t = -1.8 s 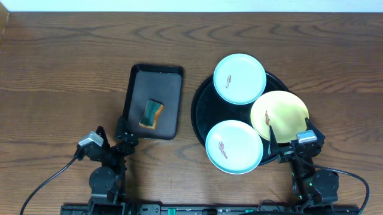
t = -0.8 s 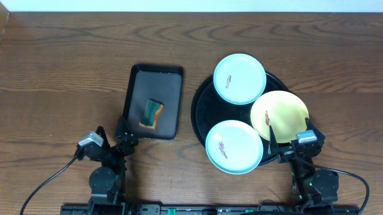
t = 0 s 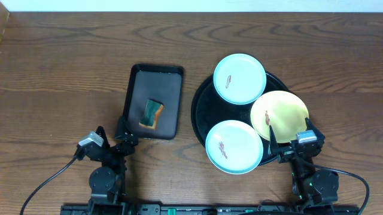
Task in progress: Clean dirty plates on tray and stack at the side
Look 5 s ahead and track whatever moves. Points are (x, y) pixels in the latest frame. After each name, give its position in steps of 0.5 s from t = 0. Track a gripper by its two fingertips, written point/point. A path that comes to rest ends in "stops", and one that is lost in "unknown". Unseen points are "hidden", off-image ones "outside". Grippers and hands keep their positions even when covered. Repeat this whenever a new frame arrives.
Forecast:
robot's left gripper: (102, 128)/(121, 118) (101, 128)/(120, 118) (102, 122)/(121, 114) (97, 100)/(122, 89) (108, 94)/(134, 83) (135, 102)/(152, 97) (151, 113)/(154, 112) (149, 108)/(157, 107) (146, 123)/(156, 122) (154, 121)/(156, 120) (148, 107)/(157, 106)
robot's right gripper: (271, 126)/(304, 119) (271, 126)/(304, 119) (271, 123)/(306, 115) (277, 95)/(316, 84) (250, 67)/(279, 58) (244, 69)/(266, 61) stops

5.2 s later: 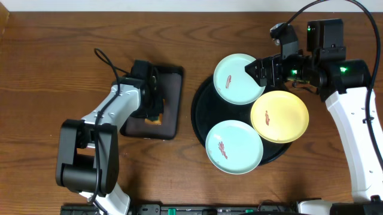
green and orange sponge: (154, 111) (154, 111) (172, 91) (190, 72) (205, 73) (219, 88) (219, 99) (219, 95) (224, 89) (216, 88) (199, 90)
light blue plate: (239, 79) (239, 79) (239, 79) (239, 79) (235, 85) (228, 94) stops
robot's left gripper: (152, 112)/(156, 112) (154, 111)/(155, 111) (158, 65)/(159, 65) (189, 61)/(190, 61) (202, 70)/(203, 70) (219, 85)/(220, 85) (220, 100)/(221, 100) (212, 94)/(213, 94) (229, 99)/(230, 98) (210, 98)/(211, 98) (213, 83)/(214, 83)
robot's right gripper: (247, 68)/(269, 61) (249, 67)/(270, 63) (255, 63)/(266, 62) (264, 74)/(275, 75) (258, 81)/(258, 81) (251, 93)/(251, 93) stops

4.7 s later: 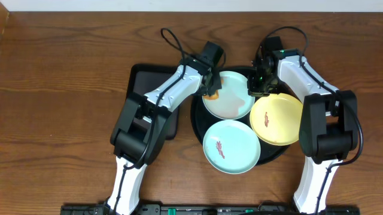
green and orange sponge: (212, 88) (189, 91) (166, 94) (152, 97) (152, 99) (153, 102) stops
light blue plate: (229, 96) (229, 95) (229, 95) (230, 91) (234, 80) (238, 69) (241, 67) (247, 68) (256, 65) (265, 61) (306, 74)
robot's left gripper: (209, 86)/(210, 86) (215, 88)/(216, 88) (169, 71)/(170, 71) (150, 104)/(151, 103) stops
robot's right gripper: (253, 94)/(253, 94) (253, 94)/(253, 94) (252, 91)/(252, 91) (257, 81)/(257, 81) (266, 64)/(266, 64) (258, 59)/(258, 59) (252, 57)/(252, 57) (253, 56)/(253, 56) (251, 55)/(251, 55) (274, 63)/(274, 63) (355, 80)/(355, 80)

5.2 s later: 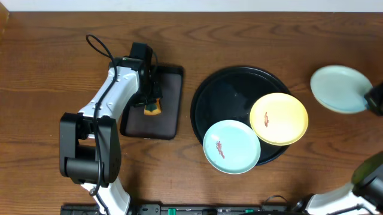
green and orange sponge: (153, 103) (153, 103) (153, 103) (153, 103) (153, 103) (153, 103) (153, 103) (154, 106) (156, 99) (196, 77) (215, 81)
light blue plate: (342, 89) (340, 106) stops
yellow plate: (279, 119) (279, 119) (279, 119) (279, 119) (274, 106) (242, 90) (240, 92) stops
robot's left gripper: (150, 101)/(151, 101) (150, 101)/(151, 100) (150, 101)/(151, 100) (150, 101)/(151, 100) (150, 101)/(151, 100) (150, 101)/(151, 100) (151, 103)/(152, 103) (151, 107)/(152, 107) (153, 105)/(154, 105) (196, 71)/(197, 71) (239, 92)/(240, 92)
robot's right gripper: (370, 106)/(370, 106) (358, 101)/(366, 111) (306, 101)/(320, 105) (303, 119)/(312, 122) (300, 109)/(300, 109) (269, 91)/(269, 91) (268, 93)/(268, 93) (265, 95)/(265, 95) (268, 96)/(268, 96) (265, 99)/(265, 99) (265, 99)/(265, 99)

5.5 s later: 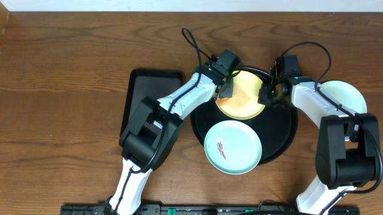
green and orange sponge: (226, 92) (236, 98) (236, 96) (228, 86) (229, 84) (228, 85) (227, 86) (226, 87) (206, 84) (168, 89) (154, 107)
light blue plate: (233, 148) (232, 147) (232, 147) (232, 147) (232, 147) (232, 147) (232, 147) (232, 147) (232, 147) (235, 150) (240, 153)
robot's left gripper: (218, 89)/(219, 89) (232, 91)/(233, 91) (231, 102)/(232, 102) (221, 75)/(222, 75) (212, 63)/(213, 63) (221, 72)/(234, 76) (226, 84)/(234, 87) (228, 87)/(229, 87) (211, 79)/(212, 79) (154, 89)/(156, 89) (152, 105)/(153, 105)
robot's right gripper: (265, 100)/(265, 100) (265, 100)/(265, 100) (265, 100)/(265, 100) (264, 101)/(264, 101) (264, 101)/(264, 101) (264, 101)/(264, 101) (264, 101)/(264, 101) (264, 102)/(264, 102) (264, 101)/(264, 101) (263, 98)/(263, 98) (274, 85)/(274, 85)

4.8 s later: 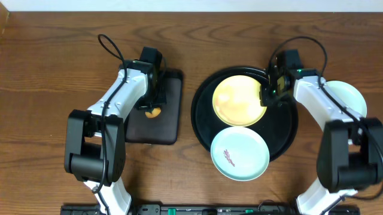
yellow plate: (239, 101) (254, 85) (253, 83) (252, 80) (251, 80) (249, 79) (261, 78) (298, 78) (324, 89) (339, 105) (339, 105)
robot's right gripper: (266, 99)/(266, 99) (280, 76)/(280, 76) (270, 69)/(270, 69) (263, 70)/(263, 70) (264, 70)/(264, 70) (260, 71)/(260, 71) (260, 70)/(260, 70) (306, 80)/(306, 80) (374, 119)/(374, 119) (329, 99)/(336, 107) (266, 131)/(282, 133)

